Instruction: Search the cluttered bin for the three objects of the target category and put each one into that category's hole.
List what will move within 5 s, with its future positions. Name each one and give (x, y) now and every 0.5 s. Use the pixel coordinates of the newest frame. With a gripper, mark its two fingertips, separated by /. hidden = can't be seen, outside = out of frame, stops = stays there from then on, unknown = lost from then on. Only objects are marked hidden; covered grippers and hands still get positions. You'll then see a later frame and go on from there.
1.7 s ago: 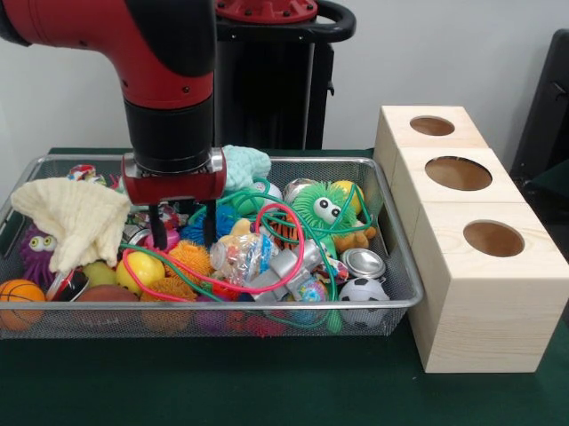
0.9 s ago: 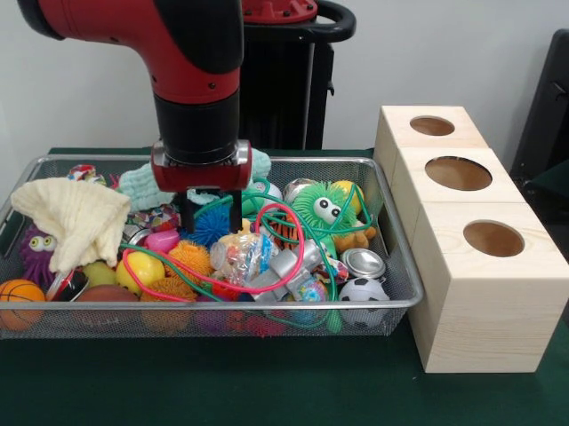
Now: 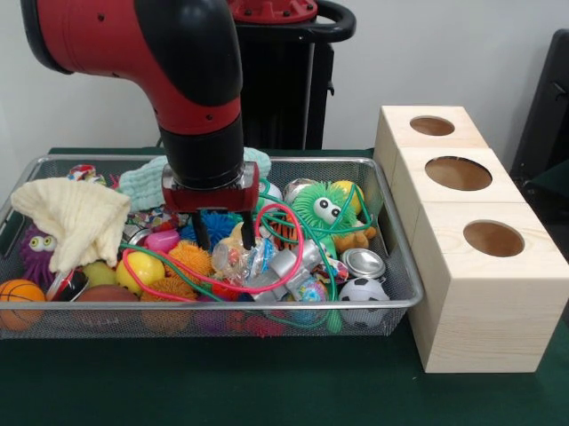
gripper: (239, 247)/(206, 248) (239, 252)/(205, 253) (239, 262)/(206, 262) (238, 268)/(205, 268) (231, 270)/(198, 269) (218, 270)/(211, 270) (219, 269)/(212, 269) (225, 239)/(219, 239) (231, 181)/(231, 181) (218, 176)/(218, 176) (222, 205)/(187, 203)

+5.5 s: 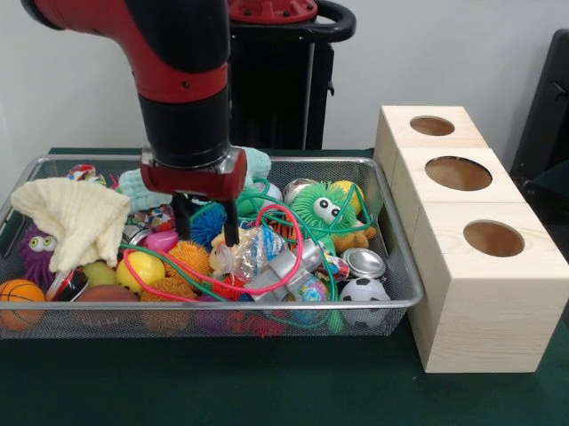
crushed clear plastic bottle: (252, 253) (252, 253) (252, 253) (252, 252) (254, 249) (253, 247) (249, 250) (254, 250) (264, 248) (274, 247) (270, 249)
yellow plush reindeer: (229, 245) (229, 245) (230, 247) (227, 250) (227, 245) (227, 242) (225, 246) (231, 247) (247, 244) (264, 241) (264, 241)
gripper: (221, 241)/(186, 238) (239, 256)/(205, 252) (249, 265)/(215, 261) (233, 272)/(200, 267) (237, 261)/(205, 256) (235, 255)/(205, 249) (231, 265)/(201, 258) (238, 272)/(211, 263) (256, 273)/(231, 261) (273, 270)/(249, 257) (269, 268)/(254, 260)

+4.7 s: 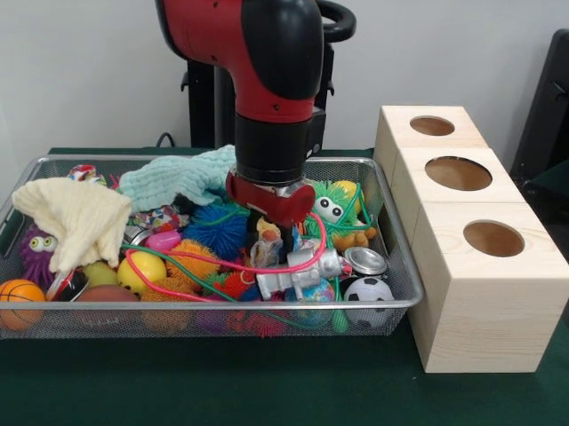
crushed clear plastic bottle: (276, 247) (265, 250) (263, 237) (272, 198) (264, 151) (243, 168) (190, 195) (168, 195) (194, 175) (240, 162) (312, 141)
yellow plush reindeer: (269, 240) (259, 241) (255, 225) (261, 199) (256, 217) (244, 232) stops
silver toy robot: (298, 273) (289, 273) (286, 270) (282, 266) (268, 264) (267, 271) stops
pink cord: (229, 255) (226, 257) (226, 252) (226, 240) (220, 224) (227, 237) (230, 241) stops
gripper: (277, 269)/(252, 256) (261, 267)/(253, 263) (251, 260)/(244, 256) (274, 194)/(266, 190) (259, 160)/(250, 157) (240, 174)/(231, 171) (174, 210)/(165, 206) (156, 207)/(148, 204) (185, 184)/(176, 181) (232, 175)/(222, 172) (308, 154)/(297, 151)

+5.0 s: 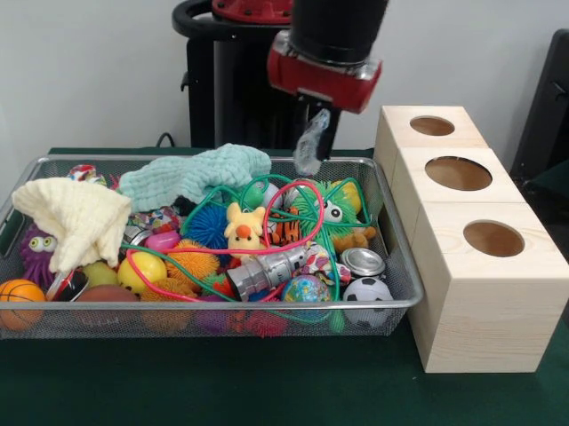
crushed clear plastic bottle: (312, 141) (365, 91) (380, 53) (394, 91) (414, 139) (405, 147) (439, 135) (481, 129) (475, 144) (457, 163) (458, 161)
gripper: (308, 154)/(297, 151) (373, 97)/(362, 93) (372, 54)/(362, 49) (385, 105)/(375, 100) (405, 145)/(395, 139) (394, 154)/(385, 148) (429, 140)/(420, 134) (472, 132)/(462, 126) (470, 146)/(460, 141) (446, 166)/(437, 161) (447, 162)/(439, 158)

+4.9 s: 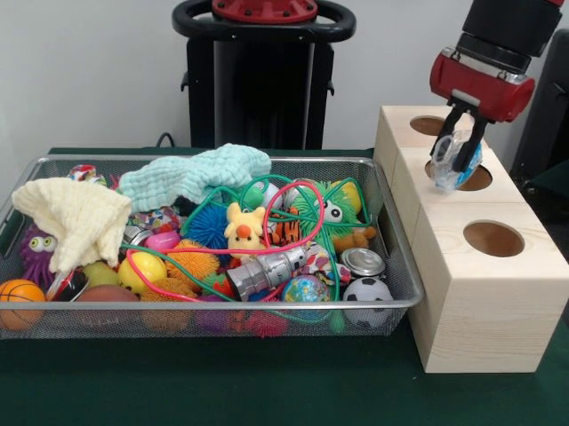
crushed clear plastic bottle: (455, 162) (467, 160) (460, 158) (454, 157) (454, 159) hidden hidden hidden hidden hidden hidden
gripper: (447, 163)/(438, 158) (458, 161)/(449, 156) (446, 160)/(437, 155) (444, 159)/(436, 155) (450, 164)/(434, 157) (439, 176)/(412, 161) (423, 170)/(399, 155) (429, 124)/(406, 106) (354, 113)/(335, 94) (222, 157)/(206, 139) (198, 184)/(178, 167)

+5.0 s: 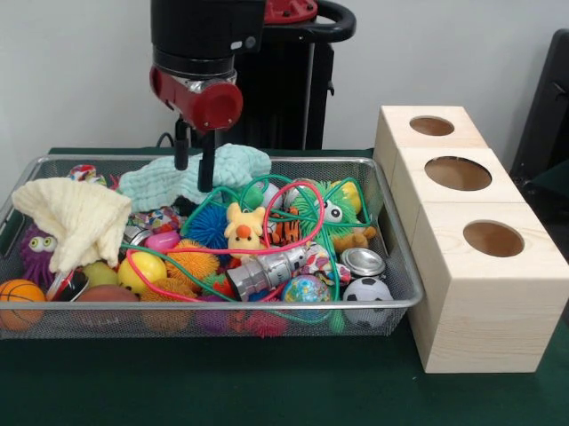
gripper: (199, 184)/(179, 167) (238, 179)/(214, 164) (253, 185)/(226, 172) (254, 186)/(227, 175) (265, 140)/(237, 132) (337, 73)/(303, 76) (400, 45)/(368, 53) (376, 63)/(346, 69) (360, 99)/(331, 106) (349, 125)/(321, 132) (317, 137)/(289, 142)

